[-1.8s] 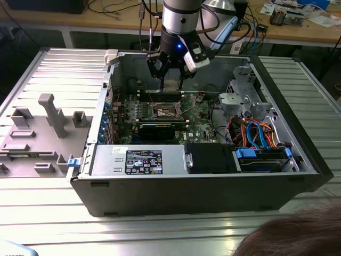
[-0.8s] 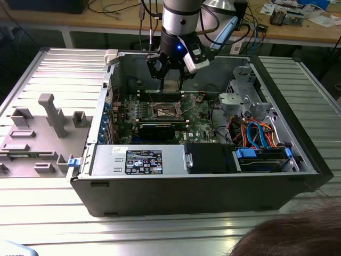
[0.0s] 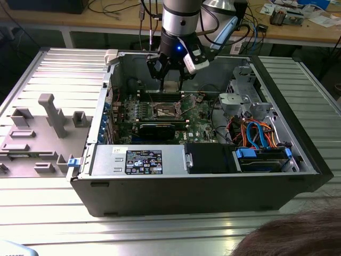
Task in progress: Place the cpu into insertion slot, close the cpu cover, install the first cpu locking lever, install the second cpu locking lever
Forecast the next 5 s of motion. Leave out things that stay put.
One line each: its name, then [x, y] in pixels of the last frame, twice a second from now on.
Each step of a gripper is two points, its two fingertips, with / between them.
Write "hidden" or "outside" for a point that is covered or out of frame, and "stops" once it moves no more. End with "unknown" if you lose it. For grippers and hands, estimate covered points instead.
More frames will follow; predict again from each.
silver square CPU: [170, 86] [170, 87] [170, 88] [170, 89] [170, 90] [170, 90] [170, 91] [170, 91] [169, 92] stops
gripper: [178, 89]/[163, 88] [178, 89]/[163, 89] [178, 90]/[163, 90] [178, 91]/[163, 91] [178, 91]/[163, 91] [178, 92]/[162, 92] [177, 92]/[162, 92] [177, 93]/[162, 93] [177, 95]/[162, 95] stops

